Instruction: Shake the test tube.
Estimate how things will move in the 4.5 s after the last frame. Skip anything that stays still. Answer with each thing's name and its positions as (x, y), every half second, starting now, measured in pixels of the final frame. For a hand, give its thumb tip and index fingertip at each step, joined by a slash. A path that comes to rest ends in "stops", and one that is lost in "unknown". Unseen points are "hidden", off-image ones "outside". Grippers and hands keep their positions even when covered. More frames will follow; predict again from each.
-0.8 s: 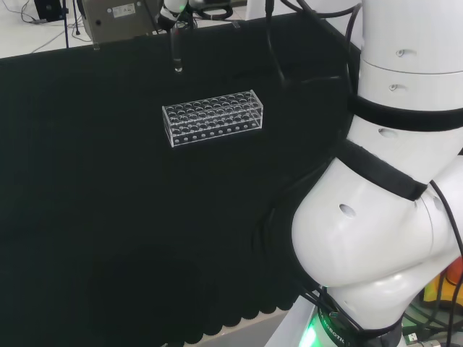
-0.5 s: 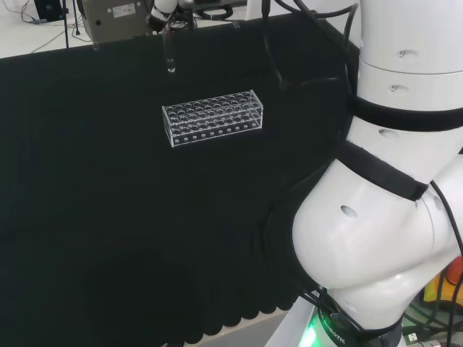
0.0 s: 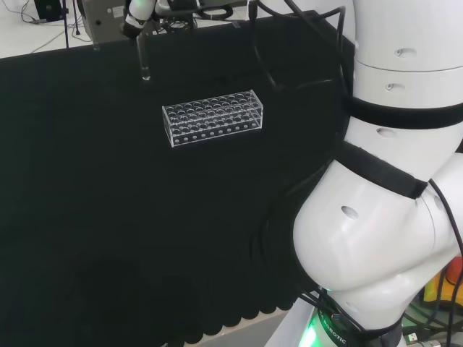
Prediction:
clear glass test tube: (142, 51) (158, 48) (194, 40) (227, 32) (192, 38) (140, 40) (148, 39) (190, 32) (227, 25) (224, 29)
white and black robot hand: (131, 31)/(142, 26) (146, 29)/(157, 24) (181, 22)/(194, 17) (214, 14)/(227, 10) (178, 20)/(191, 16) (128, 20)/(139, 15) (135, 20)/(147, 14) (177, 13)/(190, 9) (214, 8)/(227, 5) (212, 12)/(225, 9)

